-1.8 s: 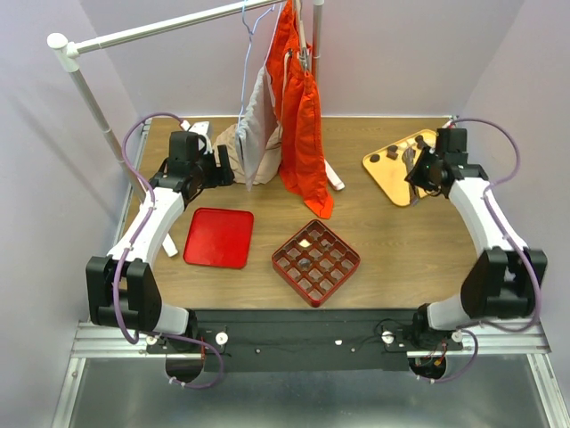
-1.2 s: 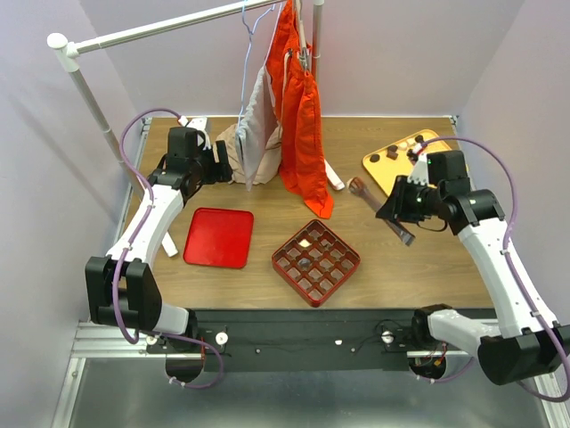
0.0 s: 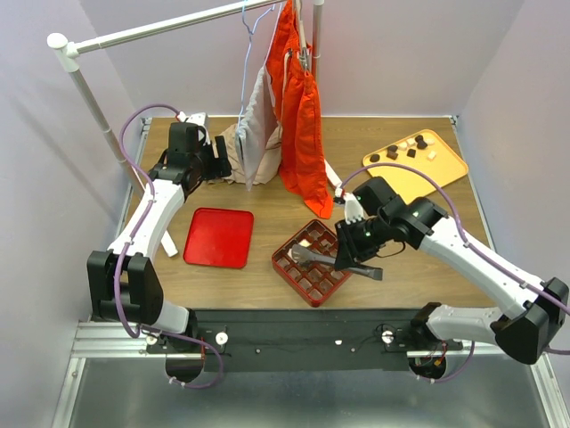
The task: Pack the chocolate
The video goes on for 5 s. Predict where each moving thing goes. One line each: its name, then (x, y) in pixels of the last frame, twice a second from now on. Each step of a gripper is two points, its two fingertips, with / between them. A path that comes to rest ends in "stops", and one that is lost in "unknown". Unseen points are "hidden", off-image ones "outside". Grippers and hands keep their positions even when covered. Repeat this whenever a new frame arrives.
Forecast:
metal tongs: (337, 263) (330, 263) (325, 262) (336, 237) (401, 197) (403, 184) (393, 176) (385, 173) stops
small white chocolate: (292, 253) (287, 256) (281, 259) stops
robot's right gripper: (336, 267)/(340, 266) (329, 268)/(334, 266) (323, 268)/(331, 264) (332, 243)/(334, 243) (398, 201)/(400, 201) (405, 184)/(409, 186) (387, 176)/(395, 179) (381, 174)/(390, 178) (376, 177)/(387, 180) (384, 176)/(392, 178) (384, 175)/(396, 178)

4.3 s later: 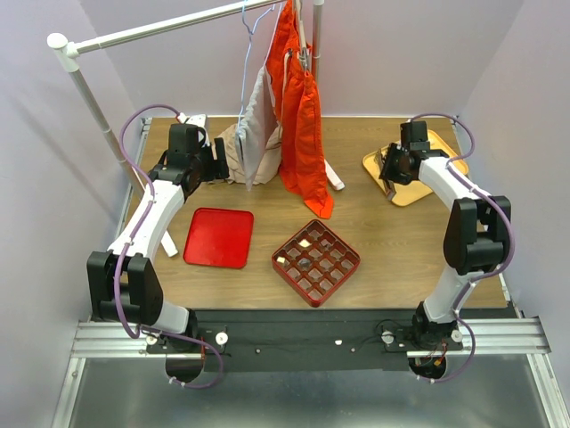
metal tongs: (386, 175) (389, 172) (386, 172) (386, 172) (393, 171) (396, 173) (384, 190) (361, 227) (343, 248) (338, 250) (333, 252)
round dark chocolate: (378, 159) (383, 159) (380, 158) (380, 157) (387, 155) (388, 152) (368, 167) (330, 209) (306, 236) (301, 243) (295, 250)
robot's right gripper: (381, 177)/(390, 180) (384, 176)/(396, 179) (381, 173)/(391, 175) (383, 175)/(390, 176) (394, 172)/(401, 173) (398, 171)/(405, 172) (377, 202)/(384, 203) (365, 234)/(371, 233) (335, 263)/(341, 260) (329, 263)/(335, 260) (325, 262)/(335, 258)

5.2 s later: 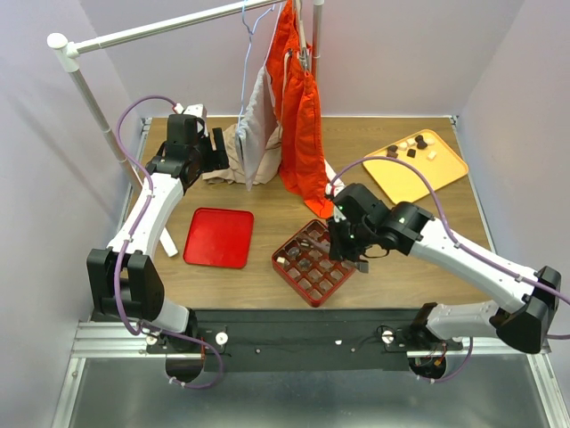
metal tongs: (331, 253) (382, 198) (400, 180) (397, 176) (395, 173) (397, 172) (398, 171) (393, 192) (383, 225) (380, 251) (375, 261)
square brown chocolate: (392, 155) hidden (392, 155) hidden hidden hidden (394, 148) (379, 167) (358, 200) (348, 232) (340, 245)
robot's right gripper: (331, 256)/(334, 255) (380, 200)/(381, 201) (394, 184)/(399, 186) (390, 173)/(399, 177) (386, 174)/(399, 178) (388, 174)/(395, 176) (395, 176)/(401, 178) (395, 194)/(401, 196) (380, 229)/(386, 231) (379, 254)/(385, 256) (373, 265)/(379, 265)

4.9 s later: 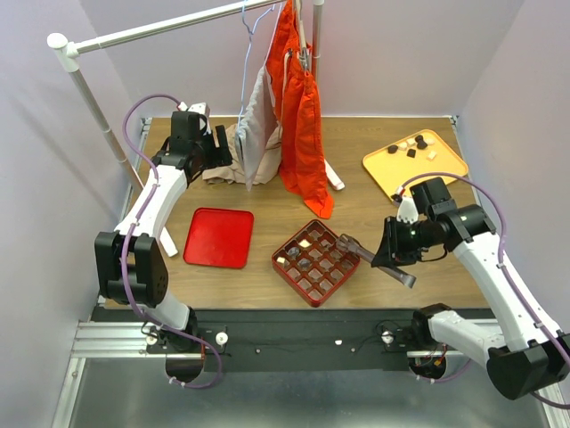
metal tongs: (376, 260) (375, 260) (374, 259) (377, 251) (382, 241) (389, 223) (411, 180) (422, 173) (433, 166) stops
square brown chocolate: (341, 244) (340, 247) (339, 250) (338, 257) (337, 266) (336, 274) stops
robot's right gripper: (374, 264)/(380, 265) (369, 266)/(380, 268) (371, 264)/(379, 265) (370, 261)/(382, 263) (379, 252)/(381, 252) (387, 225)/(389, 225) (408, 184)/(411, 185) (429, 171)/(437, 175) (424, 167)/(436, 175) (424, 167)/(433, 172) (429, 166)/(433, 169)

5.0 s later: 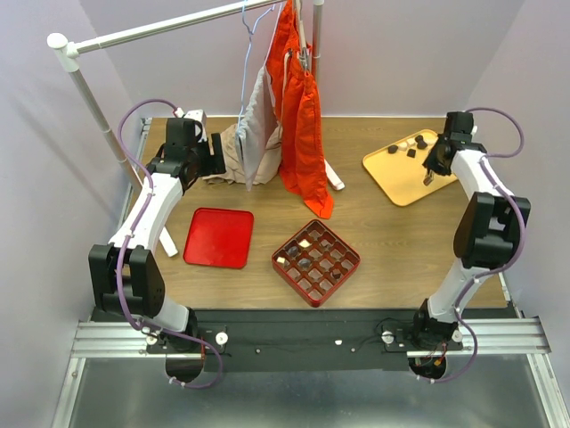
metal tongs: (432, 167) (413, 188) (388, 215) (376, 248) (364, 266) (359, 270) (356, 270) (366, 253) (372, 238) (370, 230) (368, 229)
white chocolate cube: hidden hidden (363, 195) (341, 236) (324, 261) (319, 269) stops
robot's right gripper: (428, 167)/(433, 170) (421, 175)/(426, 178) (385, 218)/(390, 219) (373, 251)/(378, 252) (363, 269)/(368, 268) (358, 274)/(363, 274) (352, 274)/(361, 272) (359, 265)/(363, 264) (380, 238)/(385, 238) (373, 231)/(377, 231) (358, 229)/(380, 228)

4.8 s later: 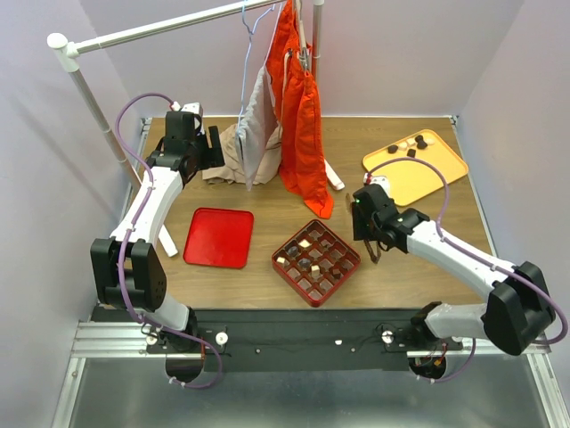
red square lid: (219, 237) (219, 237) (219, 237) (219, 240) (220, 243) (220, 247) (225, 212) (267, 209) (297, 194) (300, 184) (301, 177)
robot's left gripper: (196, 161)/(220, 157) (196, 161)/(220, 158) (189, 178)/(213, 173) (231, 209)/(254, 204) (247, 233)/(262, 231) (251, 233)/(251, 233) (254, 204)/(254, 204) (283, 203)/(283, 203) (302, 191)/(302, 191) (300, 166)/(300, 166) (298, 164)/(298, 164)
robot's right gripper: (359, 230)/(380, 228) (361, 224)/(384, 223) (341, 214)/(363, 215) (333, 202)/(355, 205) (334, 197)/(356, 200) (335, 196)/(357, 200) (336, 198)/(356, 202) (353, 179)/(364, 187) (362, 180)/(368, 186) (361, 192)/(365, 196) (346, 185)/(341, 199)

